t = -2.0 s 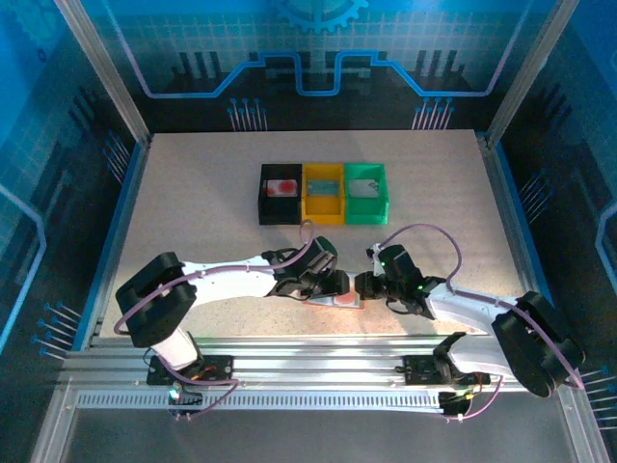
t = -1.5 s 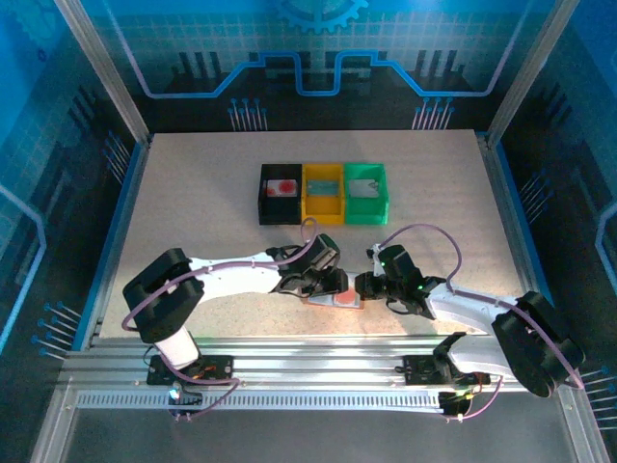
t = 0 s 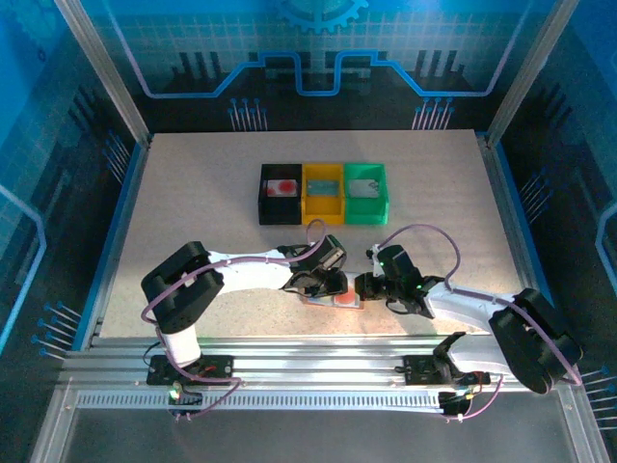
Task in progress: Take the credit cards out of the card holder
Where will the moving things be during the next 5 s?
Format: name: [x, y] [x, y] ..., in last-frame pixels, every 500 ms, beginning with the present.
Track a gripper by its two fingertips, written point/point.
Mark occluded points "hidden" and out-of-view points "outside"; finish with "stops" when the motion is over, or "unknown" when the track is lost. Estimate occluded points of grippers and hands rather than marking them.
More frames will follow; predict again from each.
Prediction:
red and white credit card: [346, 290] [348, 289] [349, 289] [349, 288] [347, 286] [347, 285] [345, 283] [340, 282] [335, 281] [323, 281] [319, 286]
robot's left gripper: [332, 290]/[342, 289] [335, 290]/[342, 289] [335, 290]/[342, 289] [336, 289]/[340, 288] [335, 286]/[336, 286] [336, 284]/[336, 284] [337, 282]/[337, 282] [336, 280]/[336, 280] [329, 279]/[329, 279] [315, 282]/[315, 282] [308, 286]/[308, 286]
robot's right gripper: [356, 283]/[356, 283] [355, 283]/[355, 283] [354, 283]/[354, 283] [354, 284]/[354, 284] [354, 284]/[354, 284] [354, 283]/[354, 283] [353, 282]/[353, 282] [352, 282]/[352, 282] [353, 283]/[353, 283] [351, 277]/[351, 277] [336, 283]/[345, 278]

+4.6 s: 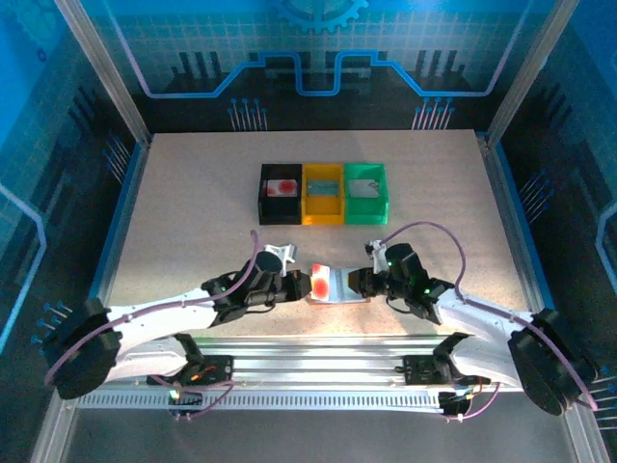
red and white credit card: [320, 282] [318, 287] [323, 283] [322, 285] [322, 287] [320, 291] [314, 304] [308, 317] [307, 318] [305, 300] [306, 287]
robot's left gripper: [312, 282]/[312, 282] [309, 286]/[309, 286] [313, 284]/[313, 284] [312, 283]/[312, 283] [307, 286]/[310, 286] [287, 282]/[299, 286] [288, 298]/[300, 306] [293, 304]/[300, 310] [298, 310]/[298, 310] [293, 293]/[293, 293] [290, 280]/[290, 280]
robot's right gripper: [348, 277]/[351, 276] [334, 283]/[342, 278] [324, 292]/[329, 287] [326, 287]/[328, 285] [328, 287]/[328, 287] [324, 294]/[324, 294] [316, 312]/[316, 312] [314, 318]/[314, 318] [313, 319]/[313, 319] [327, 298]/[328, 288] [325, 298]/[325, 289]

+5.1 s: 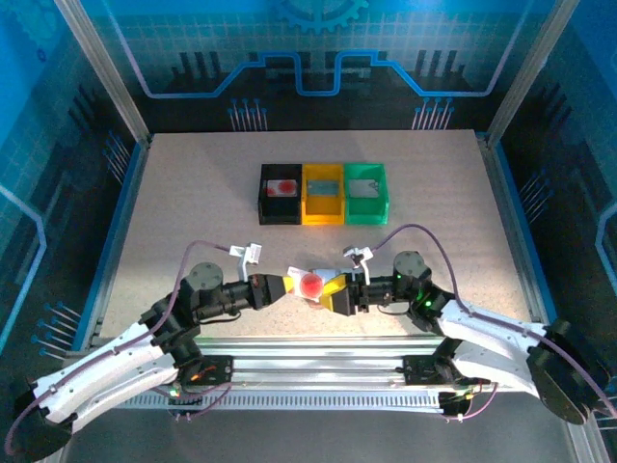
red and white credit card: [307, 285] [308, 286] [311, 271] [307, 232] [290, 194] [283, 182] [282, 192] [282, 185] stops
robot's left gripper: [293, 281]/[293, 281] [296, 285]/[296, 285] [286, 284]/[294, 285] [226, 244]/[261, 253] [194, 243]/[234, 247] [197, 243]/[237, 247] [201, 245]/[240, 249] [219, 236]/[253, 235] [220, 238]/[253, 238] stops
robot's right gripper: [321, 298]/[322, 290] [315, 288]/[316, 286] [318, 279]/[318, 279] [315, 231]/[315, 231] [295, 192]/[295, 192] [281, 175]/[281, 175] [286, 189]/[286, 189] [288, 180]/[288, 180] [285, 182]/[285, 182] [286, 187]/[286, 187] [282, 190]/[282, 190]

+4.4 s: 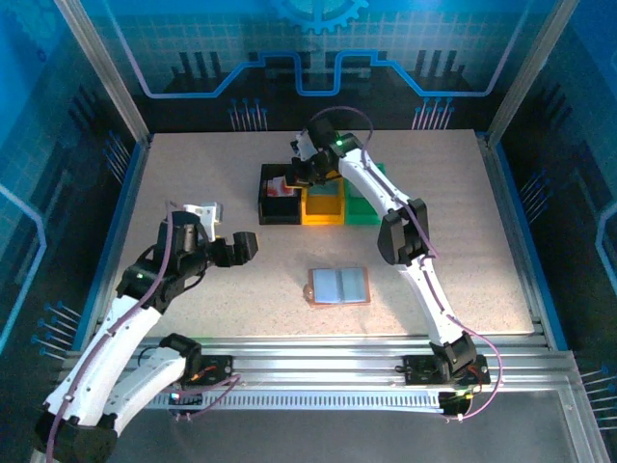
red and white credit card: [283, 186] [280, 186] [276, 187] [270, 191] [265, 194] [267, 192] [268, 190] [270, 187] [275, 180] [280, 177] [282, 180]
robot's left gripper: [221, 239]/[253, 238] [223, 239]/[254, 238] [235, 225]/[256, 216] [243, 213]/[257, 206] [246, 204]/[257, 197] [250, 198]/[253, 196] [254, 195]/[254, 195] [258, 183]/[258, 183] [270, 171]/[270, 171] [272, 175]/[272, 175] [280, 178]/[280, 178]
robot's right gripper: [286, 186]/[286, 186] [282, 186]/[282, 186] [281, 185]/[281, 185] [277, 189]/[277, 189] [271, 195]/[271, 195] [271, 196]/[271, 196] [273, 195]/[274, 196] [317, 160]/[319, 164] [326, 170]/[337, 170] [334, 191]/[348, 188] [325, 202]/[339, 196]

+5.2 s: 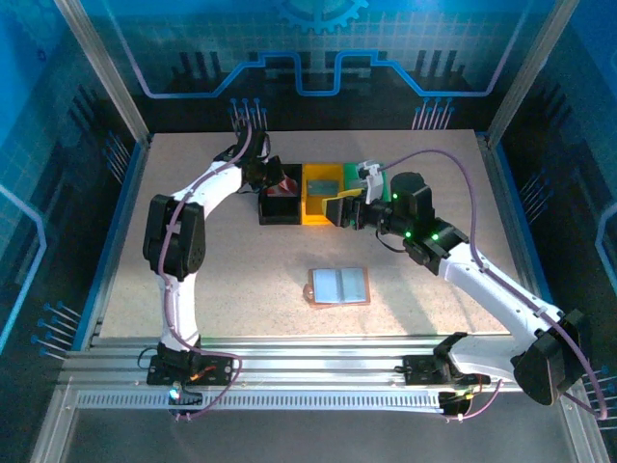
robot's left gripper: [280, 178]/[280, 178] [283, 175]/[283, 175] [281, 177]/[281, 177] [276, 175]/[276, 175] [274, 173]/[276, 172] [271, 170]/[277, 168] [262, 159]/[275, 153] [264, 194]/[290, 185] [280, 279]/[310, 274] [273, 298]/[307, 291] [280, 304]/[314, 299]
robot's right gripper: [324, 202]/[339, 197] [322, 205]/[336, 199] [320, 207]/[334, 201] [317, 209]/[331, 203] [316, 211]/[330, 204] [314, 213]/[328, 206] [314, 215]/[328, 208] [320, 223]/[340, 216] [345, 268]/[366, 263] [355, 279]/[369, 278] [355, 285]/[369, 284]

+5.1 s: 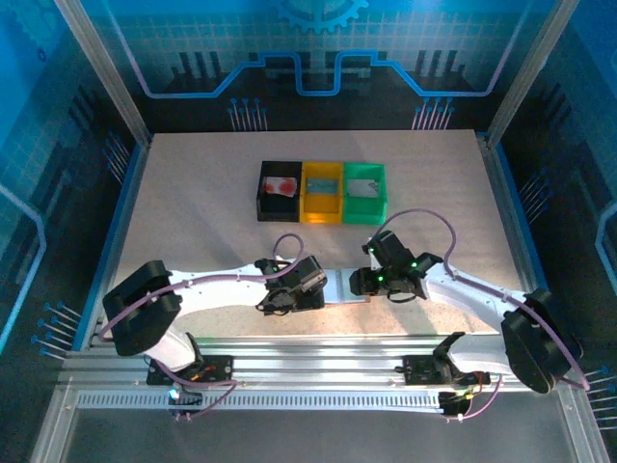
brown card holder with clear sleeves: [339, 287] [339, 287] [339, 287] [339, 287] [339, 286] [338, 286] [336, 286] [335, 286] [332, 286] [330, 286] [325, 287]
robot's right gripper: [354, 285]/[369, 285] [353, 287]/[366, 286] [353, 288]/[365, 288] [350, 287]/[360, 287] [339, 287]/[347, 286] [350, 283]/[363, 283] [349, 284]/[362, 284] [349, 284]/[361, 283] [348, 285]/[356, 284] [348, 284]/[350, 284] [342, 282]/[343, 282]

